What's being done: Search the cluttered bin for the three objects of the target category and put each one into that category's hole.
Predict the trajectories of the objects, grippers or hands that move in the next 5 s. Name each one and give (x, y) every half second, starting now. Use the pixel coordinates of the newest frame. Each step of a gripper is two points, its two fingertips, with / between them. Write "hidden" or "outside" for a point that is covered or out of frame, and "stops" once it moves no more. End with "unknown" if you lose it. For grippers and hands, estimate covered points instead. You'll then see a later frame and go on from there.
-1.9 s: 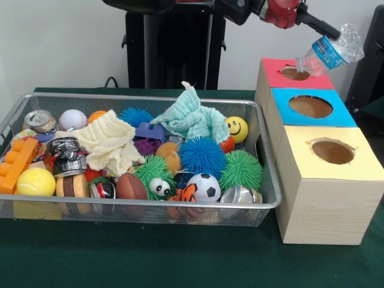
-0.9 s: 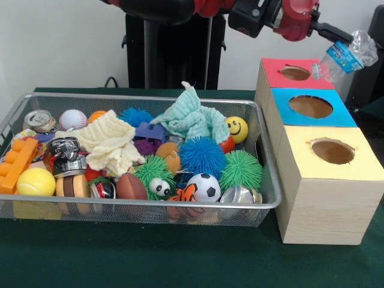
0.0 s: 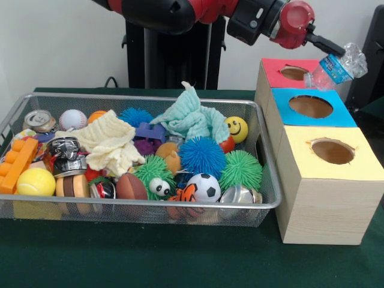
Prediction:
crushed plastic water bottle: (337, 68) (325, 75) (323, 74) (329, 67) (328, 67) (325, 71) (328, 71) (337, 63) (339, 68) (341, 70) (342, 73)
gripper: (344, 51)/(345, 50) (333, 60)/(333, 60) (331, 57)/(331, 57) (335, 49)/(335, 49) (336, 48)/(336, 48) (332, 54)/(332, 54) (335, 53)/(335, 53) (342, 45)/(342, 45) (344, 49)/(344, 49) (347, 51)/(347, 50) (348, 53)/(348, 53)

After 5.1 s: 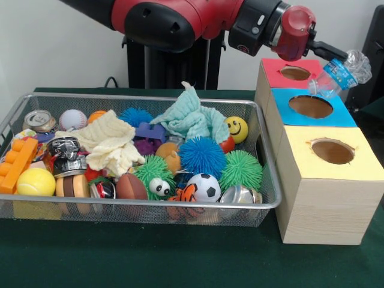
crushed plastic water bottle: (342, 74) (335, 86) (332, 95) (330, 100) (329, 102) (329, 104) stops
gripper: (347, 56)/(347, 56) (342, 69)/(342, 69) (339, 79)/(339, 78) (339, 82)/(339, 82) (338, 85)/(339, 84) (339, 87)/(339, 87) (340, 89)/(340, 89) (341, 90)/(342, 90) stops

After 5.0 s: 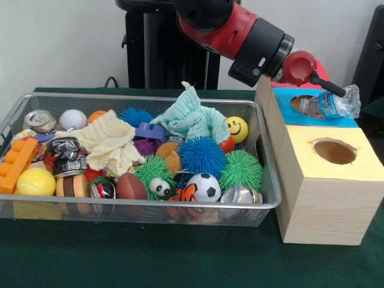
crushed plastic water bottle: (331, 104) (331, 104) (330, 104) (329, 106) (329, 108) (329, 109) (329, 109) (326, 110) (316, 108) (305, 106) (301, 105)
gripper: (343, 92)/(343, 92) (342, 92)/(343, 92) (342, 93)/(342, 93) (340, 97)/(341, 97) (341, 103)/(342, 103) (341, 105)/(342, 105) (341, 108)/(342, 108) (339, 109)/(340, 109) (325, 108)/(326, 108) (317, 107)/(318, 107) (312, 107)/(313, 108)

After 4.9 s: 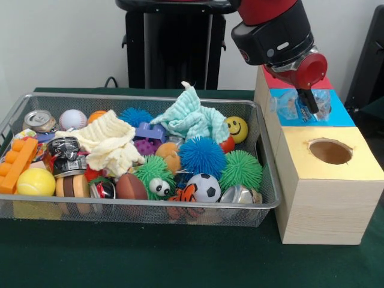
crushed plastic water bottle: (303, 106) (294, 101) (282, 98) (265, 103) (250, 117) (244, 122) stops
gripper: (313, 107)/(314, 108) (303, 105)/(304, 106) (293, 101)/(294, 101) (271, 103)/(272, 103) (248, 116)/(248, 116) (233, 119)/(233, 119) (225, 114)/(225, 114) (224, 110)/(224, 110) (238, 102)/(238, 102) (244, 97)/(244, 97) (245, 95)/(245, 95)

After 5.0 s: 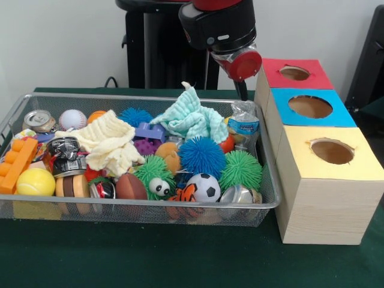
gripper: (245, 95)/(245, 95) (245, 95)/(245, 95) (247, 96)/(247, 96) (248, 96)/(248, 96) (248, 96)/(248, 96) (248, 96)/(248, 96) (244, 94)/(249, 99) (241, 91)/(252, 103) (241, 91)/(251, 103) (239, 91)/(249, 102) (238, 91)/(248, 103)

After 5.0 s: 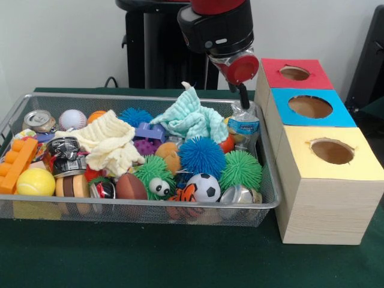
gripper: (237, 92)/(247, 104) (233, 101)/(242, 112) (231, 102)/(241, 113) (226, 102)/(235, 113) (219, 106)/(227, 117) (224, 110)/(232, 121) (232, 113)/(240, 124) (238, 115)/(246, 126) (236, 117)/(244, 129) (235, 116)/(243, 129) (238, 110)/(247, 122)

